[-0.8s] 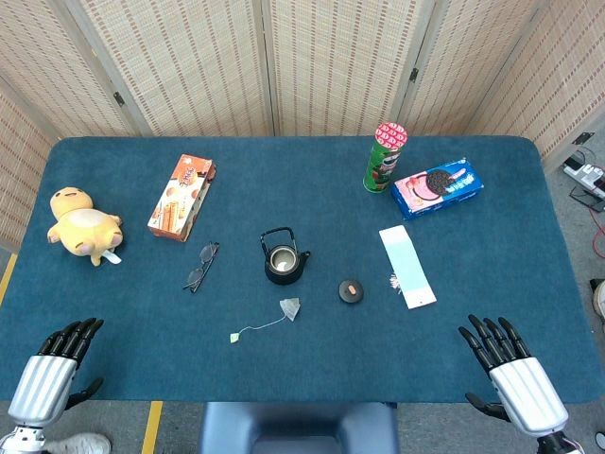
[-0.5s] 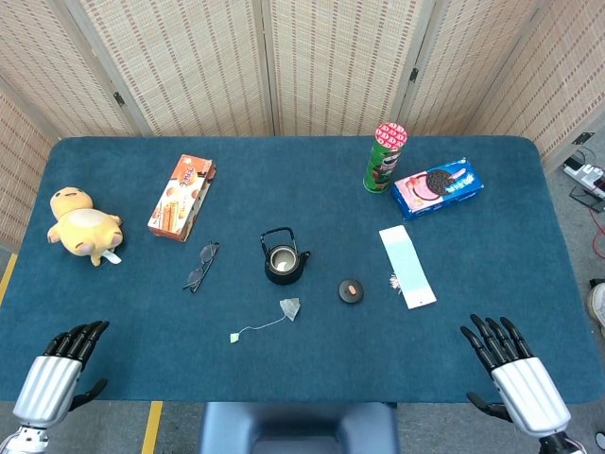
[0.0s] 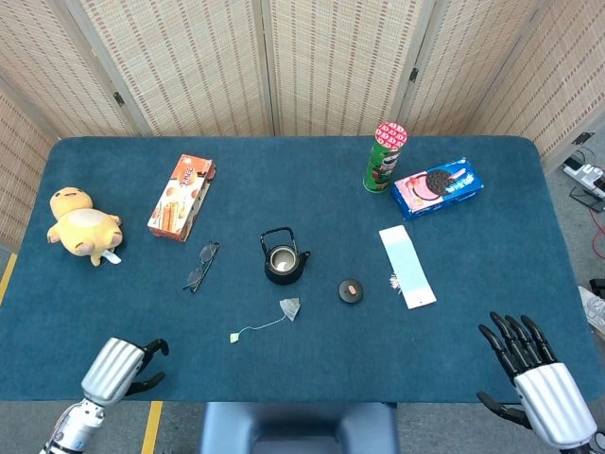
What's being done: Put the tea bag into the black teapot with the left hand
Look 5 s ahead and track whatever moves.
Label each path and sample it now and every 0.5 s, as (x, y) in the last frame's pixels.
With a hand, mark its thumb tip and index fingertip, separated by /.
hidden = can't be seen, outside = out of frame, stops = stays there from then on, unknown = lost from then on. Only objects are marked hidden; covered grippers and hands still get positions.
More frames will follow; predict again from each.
tea bag with string and green tag: (288, 309) (288, 309) (288, 309) (288, 309) (288, 309) (288, 309) (285, 310) (278, 316) (239, 297) (249, 278) (260, 259)
left robot hand: (163, 375)/(166, 352) (208, 355)/(211, 337) (230, 345)/(233, 331) (233, 344)/(236, 332) (235, 340)/(238, 331) (234, 340)/(234, 334) (226, 337)/(225, 331) (223, 320)/(223, 313) (232, 283)/(232, 277) (245, 249)/(244, 243) (259, 238)/(259, 231)
right robot hand: (478, 394)/(480, 326) (493, 393)/(503, 325) (497, 393)/(510, 324) (500, 404)/(512, 334) (503, 410)/(517, 341) (502, 410)/(516, 342) (499, 410)/(511, 342) (499, 408)/(511, 340) (497, 403)/(508, 333) (497, 387)/(507, 317) (508, 376)/(524, 305)

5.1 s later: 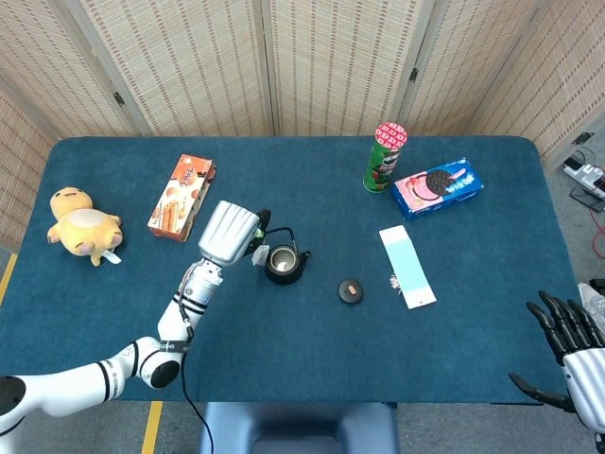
tea bag with string and green tag: (261, 254) (274, 254) (282, 255) (283, 260) stops
left robot hand: (262, 236)/(262, 230) (261, 244)/(262, 238) (263, 270)/(264, 263) (262, 316)/(264, 308) (262, 315)/(269, 297) (256, 316)/(267, 277) (261, 308)/(277, 261) (267, 303)/(285, 260) (269, 301)/(287, 260) (269, 302)/(285, 262) (258, 297)/(275, 252)
right robot hand: (510, 375)/(527, 303) (518, 372)/(539, 301) (520, 371)/(544, 301) (518, 375)/(539, 303) (516, 378)/(536, 306) (515, 376)/(534, 305) (518, 373)/(539, 302) (521, 370)/(545, 300) (524, 368)/(549, 298) (524, 366)/(549, 295) (519, 368)/(539, 297)

